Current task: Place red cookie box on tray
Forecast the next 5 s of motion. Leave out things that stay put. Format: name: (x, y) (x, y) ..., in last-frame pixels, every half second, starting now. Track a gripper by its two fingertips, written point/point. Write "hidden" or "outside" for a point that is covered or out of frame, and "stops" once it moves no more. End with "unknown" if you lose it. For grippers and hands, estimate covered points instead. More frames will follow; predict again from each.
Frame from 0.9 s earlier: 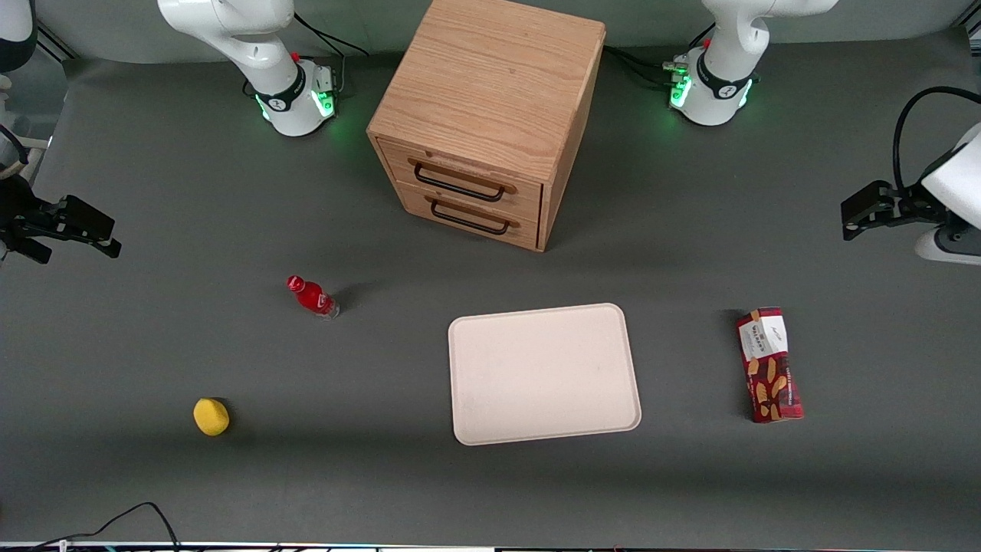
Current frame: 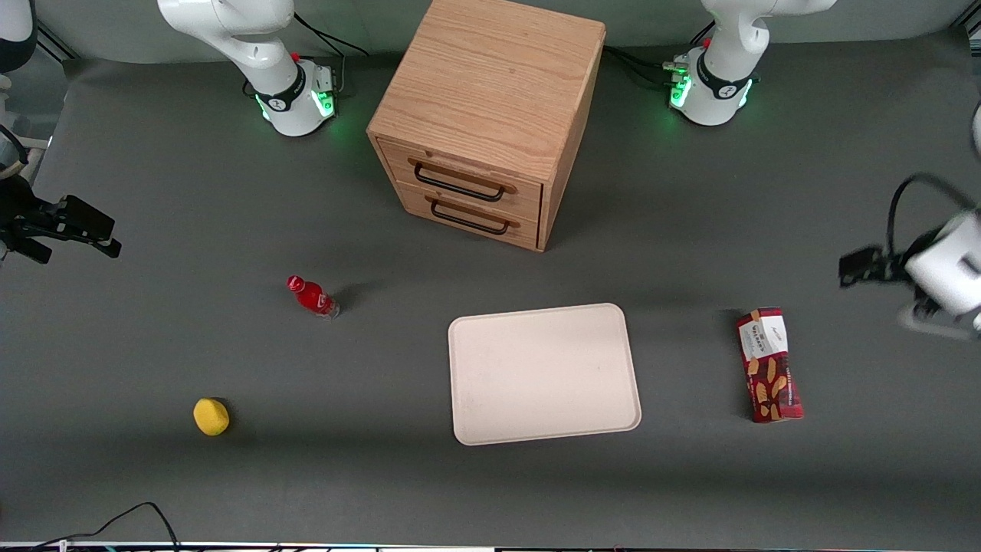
red cookie box: (769, 365) (769, 365) (769, 365) (771, 366) (779, 373) (744, 340) (649, 338) (624, 359) stops
gripper: (842, 285)/(910, 296) (798, 358)/(852, 366) (765, 379)/(812, 380) (765, 378)/(791, 378) (780, 383)/(785, 383) (750, 353)/(755, 353) (649, 350)/(654, 350) (622, 372)/(626, 371) (616, 372)/(622, 372) (605, 376)/(644, 374) (681, 352)/(737, 350)

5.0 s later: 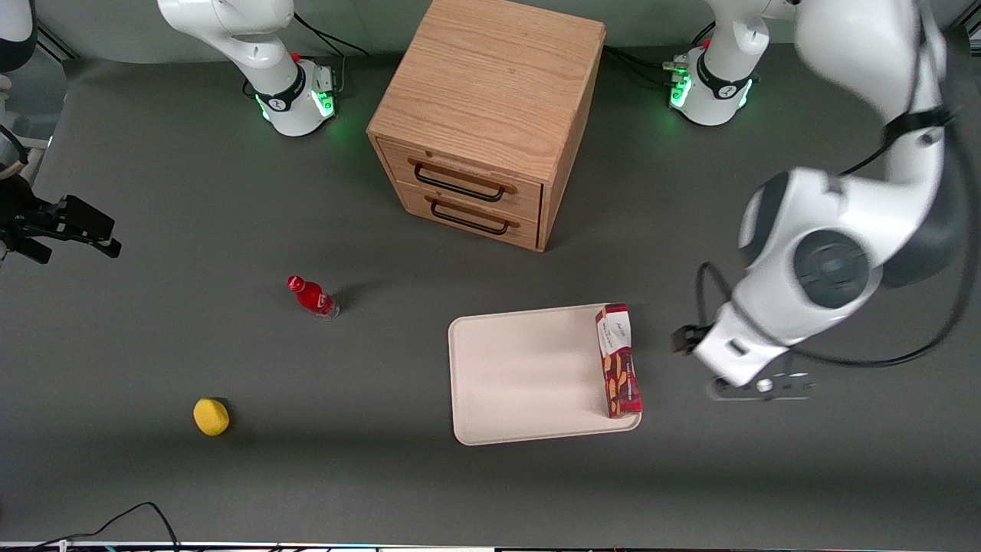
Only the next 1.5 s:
gripper: (690, 349)/(747, 347) (784, 281)/(850, 284) (795, 217)/(862, 219) (804, 208)/(871, 215)

